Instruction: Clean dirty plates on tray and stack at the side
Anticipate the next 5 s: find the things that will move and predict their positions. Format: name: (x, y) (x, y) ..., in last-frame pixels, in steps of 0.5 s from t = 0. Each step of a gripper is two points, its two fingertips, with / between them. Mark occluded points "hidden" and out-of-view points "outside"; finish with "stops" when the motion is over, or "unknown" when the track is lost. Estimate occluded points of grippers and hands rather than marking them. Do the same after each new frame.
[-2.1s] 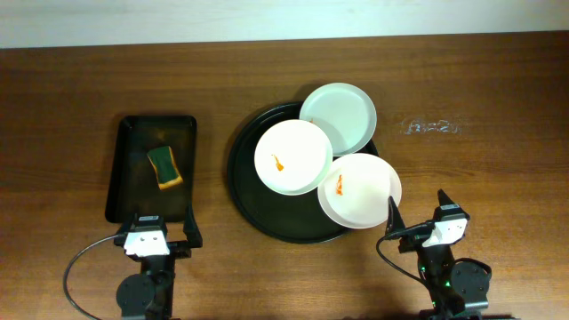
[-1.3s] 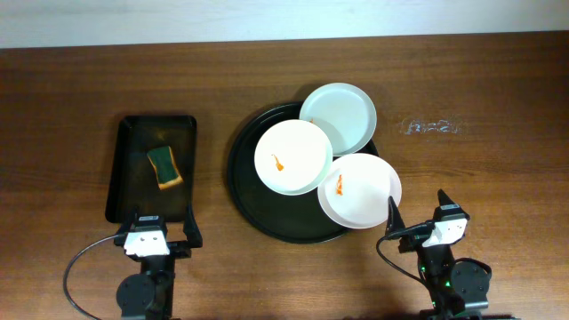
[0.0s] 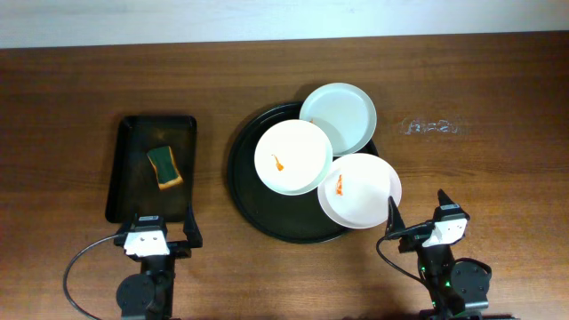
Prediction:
robot's left gripper: (140, 206)/(187, 202) (140, 206)/(187, 202) (140, 206)/(187, 202) (140, 206)/(187, 203) (140, 206)/(187, 203) (140, 206)/(187, 203) (140, 206)/(187, 203) (140, 206)/(187, 203) (120, 179)/(177, 180) (147, 148)/(183, 141) (141, 172)/(173, 160)
robot's right gripper: (392, 198)/(437, 192) (392, 198)/(437, 192) (402, 195)/(450, 189) (361, 124)/(400, 128) (313, 147)/(334, 144) (324, 154)/(333, 153) (328, 153)/(328, 153) (335, 147)/(335, 147) stops

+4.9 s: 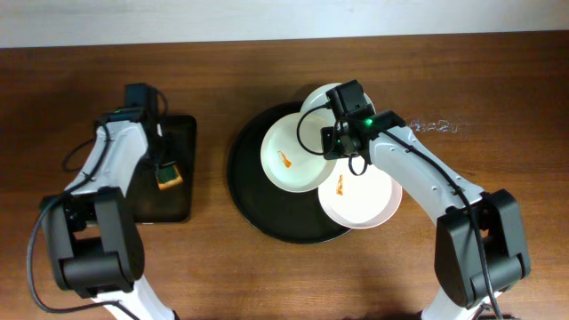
green and yellow sponge: (164, 167) (163, 171) (163, 174) (167, 176) (170, 179) (169, 169) (165, 151) (181, 146) (253, 132) (293, 132) (308, 153)
cream white plate: (299, 153) (292, 156) (291, 155) (298, 150) (305, 145) (306, 142) (305, 140) (301, 140) (306, 148) stops
robot's left gripper: (146, 170)/(184, 158) (160, 158)/(160, 158) (159, 166)/(161, 166) (159, 167)/(161, 166) (168, 172)/(171, 171) (176, 193)/(188, 188) (166, 159)/(166, 159) (182, 155)/(182, 155) (267, 139)/(267, 139) (297, 148)/(297, 148) (310, 163)/(310, 163)
robot's right gripper: (335, 144)/(336, 144) (334, 144)/(337, 144) (322, 151)/(335, 149) (317, 148)/(322, 147) (342, 132)/(342, 132) (347, 133)/(347, 133) (344, 130)/(344, 130) (339, 131)/(339, 131) (357, 151)/(357, 151) (348, 154)/(348, 155) (345, 153)/(345, 153)

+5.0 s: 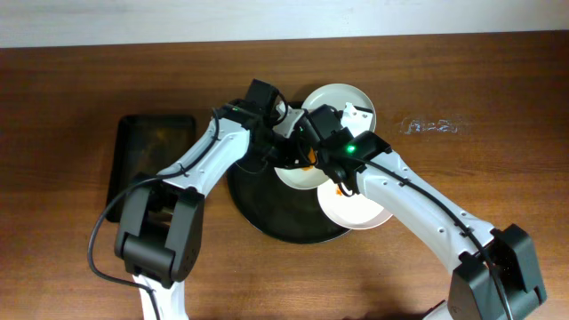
green and yellow sponge: (308, 153) (301, 138) (293, 129) hidden hidden hidden hidden hidden hidden hidden hidden
robot's left gripper: (310, 163)/(310, 163) (302, 148)/(302, 148) (290, 141)/(290, 141) (301, 156)/(301, 156) (289, 153)/(289, 153) (301, 141)/(301, 141) (301, 156)/(301, 156) (301, 158)/(301, 158) (293, 130)/(293, 130) (302, 134)/(302, 134) (298, 134)/(298, 134)

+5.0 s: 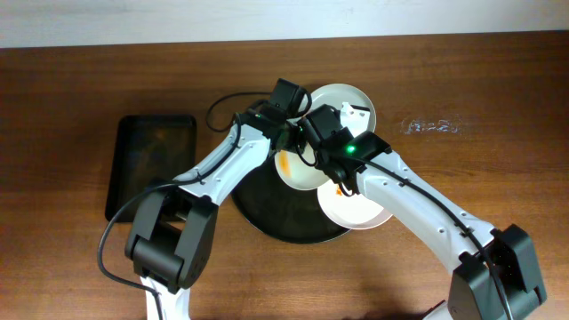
green and yellow sponge: hidden hidden (297, 142) (291, 152) (285, 154) (277, 140) (224, 109) (201, 108) (200, 118) stops
cream white plate: (306, 150) (305, 152) (302, 157) (299, 168) (295, 171) (296, 168) (298, 159) hidden (344, 180) (349, 186) (343, 181)
robot's left gripper: (298, 134)/(298, 134) (305, 146)/(305, 146) (298, 163)/(298, 163) (291, 165)/(291, 165) (282, 179)/(282, 179) (286, 154)/(286, 154) (243, 92)/(243, 92) (201, 122)/(201, 122) (202, 130)/(202, 130) stops
robot's right gripper: (345, 152)/(345, 152) (344, 151)/(344, 151) (340, 152)/(340, 152) (336, 170)/(337, 170) (335, 170)/(335, 170) (334, 170)/(335, 170) (333, 161)/(333, 161) (319, 116)/(319, 116) (317, 115)/(318, 115) (393, 154)/(412, 157) (376, 194)/(392, 197)

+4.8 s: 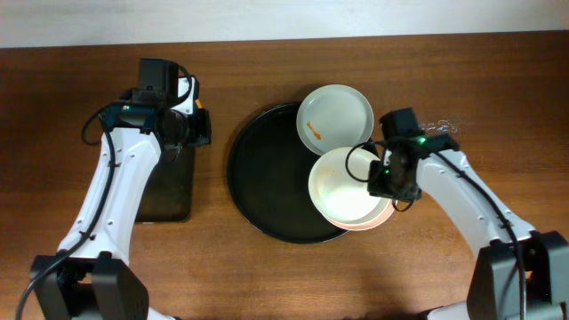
cream white plate: (349, 186) (335, 173) (321, 161) (307, 148) (285, 132) (403, 111) (437, 139) stops
pinkish white plate: (357, 193) (355, 192) (353, 191) (351, 190) (350, 190) (350, 190) (350, 190) (350, 190) (350, 190) (341, 190) (317, 191)
robot's left gripper: (203, 132)/(203, 132) (202, 132)/(202, 132) (202, 132)/(202, 132) (202, 132)/(202, 132) (202, 132)/(202, 132) (203, 133)/(203, 133) (203, 134)/(203, 134) (203, 137)/(203, 137) (191, 141)/(191, 141) (168, 161)/(169, 161) (180, 169)/(185, 169)
robot's right gripper: (374, 188)/(389, 191) (377, 191)/(389, 194) (381, 185)/(381, 185) (347, 142)/(347, 142) (316, 137)/(316, 137) (450, 119)/(450, 119) (459, 138)/(487, 154) (362, 181)/(385, 184) (379, 176)/(407, 179) (378, 193)/(401, 197) (364, 159)/(364, 159)

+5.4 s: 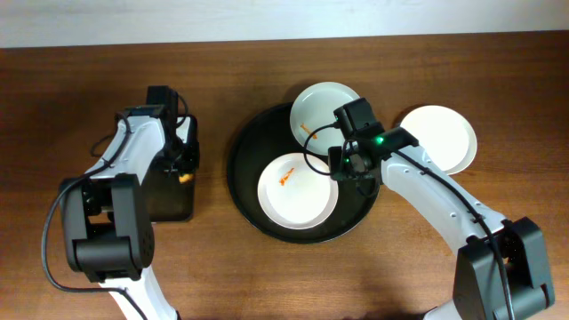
green and yellow sponge: (186, 165) (204, 165) (200, 170) (199, 168) (198, 167) (198, 167) (198, 167) (198, 168) (196, 169) (194, 147) (209, 150)
pinkish white plate: (298, 191) (298, 191) (298, 191) (297, 192) (301, 192) (305, 192) (304, 193) (305, 186) (306, 173) (307, 174) (317, 183)
black rectangular tray: (154, 168) (174, 166) stops
robot's left gripper: (184, 171)/(195, 170) (206, 173)/(214, 172) (193, 185)/(202, 185) (190, 171)/(200, 170) (196, 167)/(207, 167) (197, 165)/(208, 164) (197, 165)/(208, 164) (202, 166)/(204, 166) (193, 171)/(211, 170) (190, 150)/(190, 150) (213, 155)/(213, 155)
robot's right gripper: (334, 166)/(350, 165) (334, 174)/(355, 172) (327, 178)/(350, 175) (323, 192)/(337, 191) (331, 188)/(340, 188) (341, 196)/(363, 197) (336, 205)/(341, 206) (342, 164)/(342, 164) (343, 166)/(343, 166) (343, 166)/(343, 166) (357, 178)/(357, 178)

